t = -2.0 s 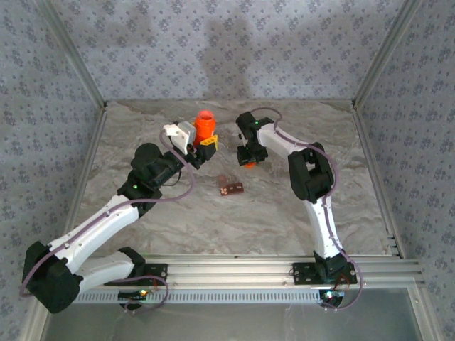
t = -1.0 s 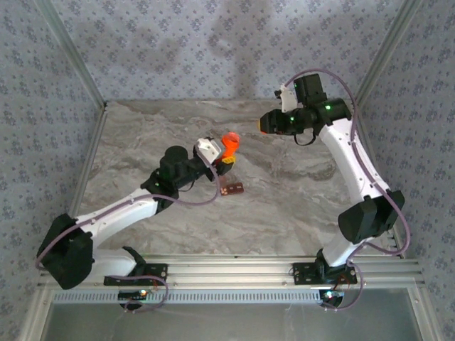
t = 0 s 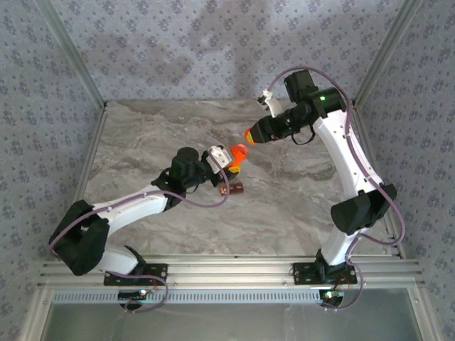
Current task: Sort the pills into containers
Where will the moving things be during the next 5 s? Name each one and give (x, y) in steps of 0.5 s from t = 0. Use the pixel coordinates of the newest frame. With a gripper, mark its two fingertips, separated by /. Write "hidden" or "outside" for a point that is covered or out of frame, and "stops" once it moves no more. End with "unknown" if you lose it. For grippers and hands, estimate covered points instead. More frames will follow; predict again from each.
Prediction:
orange pill bottle: (234, 158) (235, 158) (234, 159) (234, 159) (233, 160) (232, 160) (232, 158) (235, 154) (236, 153) (237, 151) (239, 150)
orange bottle cap: (250, 136) (247, 141) (244, 144) (242, 148) (240, 152) (239, 152) (239, 150) (241, 146) (243, 144) (244, 142) (245, 139)
robot's left gripper: (232, 154)/(239, 166) (234, 153)/(241, 165) (234, 153)/(241, 165) (234, 153)/(241, 166) (230, 156)/(238, 168) (228, 156)/(236, 167) (228, 154)/(236, 166) (232, 148)/(240, 160) (233, 149)/(240, 161) (237, 143)/(244, 155) (241, 149)/(246, 160)
robot's right gripper: (251, 139)/(258, 137) (249, 144)/(256, 142) (245, 151)/(251, 149) (243, 153)/(250, 151) (239, 154)/(246, 154) (236, 153)/(244, 154) (235, 150)/(245, 153) (236, 142)/(249, 146) (255, 124)/(268, 130) (256, 141)/(269, 136) (247, 140)/(258, 133)

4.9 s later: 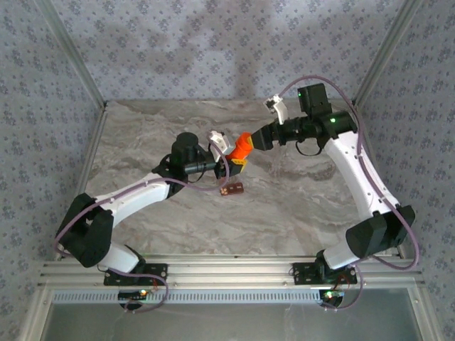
robot's left gripper: (241, 149)/(246, 160) (241, 148)/(247, 160) (239, 148)/(246, 160) (234, 145)/(242, 155) (235, 142)/(244, 151) (237, 140)/(245, 150) (239, 140)/(245, 151) (239, 143)/(245, 153) (239, 143)/(245, 153) (238, 143)/(244, 153) (234, 144)/(242, 153)
robot's right gripper: (248, 141)/(260, 134) (243, 142)/(253, 135) (242, 142)/(249, 138) (236, 135)/(246, 136) (235, 129)/(249, 134) (261, 114)/(274, 119) (249, 129)/(261, 124) (241, 133)/(251, 128) (240, 133)/(249, 128) (240, 134)/(246, 131) (234, 132)/(243, 132)

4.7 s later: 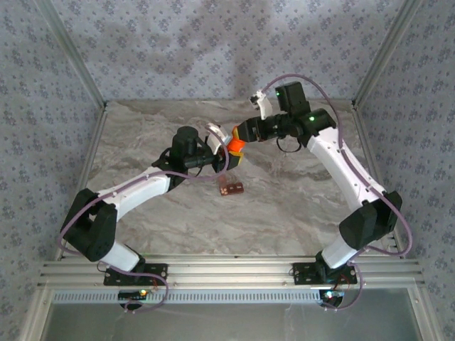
robot's right gripper: (236, 134)/(244, 132) (233, 130)/(244, 132) (249, 121)/(265, 125) (248, 128)/(260, 123) (241, 134)/(252, 128) (240, 133)/(247, 130) (236, 130)/(246, 133) (242, 121)/(259, 129) (259, 120)/(273, 119) (246, 127)/(258, 121) (244, 129)/(255, 124)

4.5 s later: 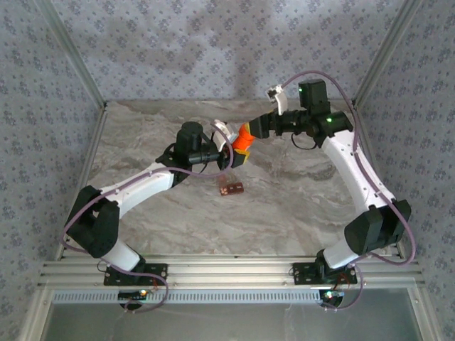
orange pill bottle: (241, 141) (241, 142) (241, 142) (241, 142) (238, 141) (235, 139) (231, 137) (227, 135) (222, 131) (218, 126) (218, 126)
orange bottle cap: (247, 130) (247, 131) (247, 131) (246, 131) (243, 130) (243, 132) (246, 137) (249, 142) stops
robot's left gripper: (243, 142)/(249, 153) (242, 143)/(248, 154) (242, 143)/(248, 154) (242, 145)/(248, 155) (236, 144)/(243, 153) (239, 140)/(246, 150) (239, 140)/(245, 150) (228, 135)/(237, 144) (217, 126)/(227, 135) stops
robot's right gripper: (246, 127)/(258, 121) (244, 129)/(255, 124) (243, 130)/(251, 126) (241, 134)/(248, 131) (235, 130)/(244, 130) (245, 125)/(262, 129) (264, 126)/(277, 127) (268, 134)/(283, 140) (242, 127)/(259, 128) (245, 140)/(262, 137) (245, 146)/(258, 143)

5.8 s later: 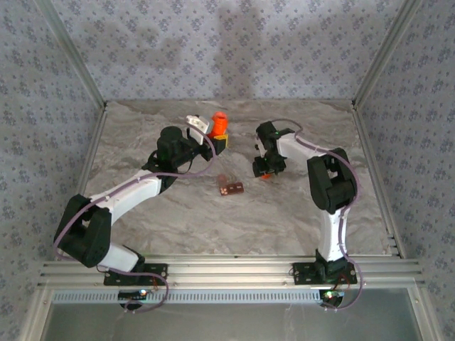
orange bottle cap: (265, 173) (265, 174) (265, 175) (264, 174) (254, 169) (237, 152) (234, 150) (235, 151) (237, 153) (234, 154) (231, 155)
robot's right gripper: (259, 175)/(271, 172) (257, 175)/(273, 170) (254, 176)/(263, 173) (258, 177)/(261, 175) (250, 169)/(250, 169) (235, 149)/(235, 149) (233, 143)/(233, 143) (237, 148)/(237, 148) (242, 149)/(242, 150) (252, 155)/(254, 160) (241, 140)/(254, 144)

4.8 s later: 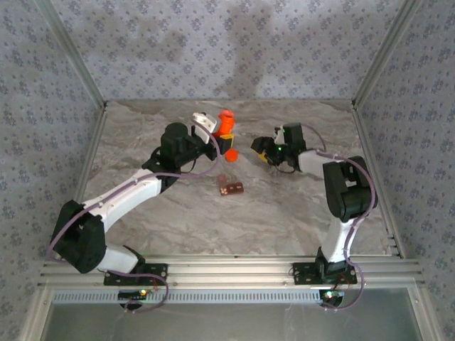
orange pill bottle: (224, 126) (195, 118) (184, 118) (183, 119) (183, 119) (183, 119) (183, 119) (183, 119) (196, 126) (217, 138) (239, 149)
orange bottle cap: (231, 155) (231, 155) (231, 155) (231, 155) (231, 155) (231, 156) (231, 156) (231, 156) (240, 148) (255, 135) (269, 123)
robot's left gripper: (222, 126)/(232, 134) (194, 118)/(206, 126) (182, 119)/(194, 125) (182, 120)/(194, 126) (181, 120)/(193, 126) (181, 120)/(193, 126) (181, 120)/(193, 126) (181, 120)/(193, 126) (183, 121)/(194, 127) (209, 135)/(218, 143) (236, 148)/(243, 159)
robot's right gripper: (251, 147)/(258, 154) (226, 154)/(242, 152) (224, 155)/(240, 150) (223, 158)/(239, 153) (224, 158)/(238, 153) (224, 157)/(238, 153) (224, 157)/(238, 153) (226, 157)/(237, 153) (228, 156)/(237, 153) (250, 129)/(260, 129) (268, 121)/(276, 123)

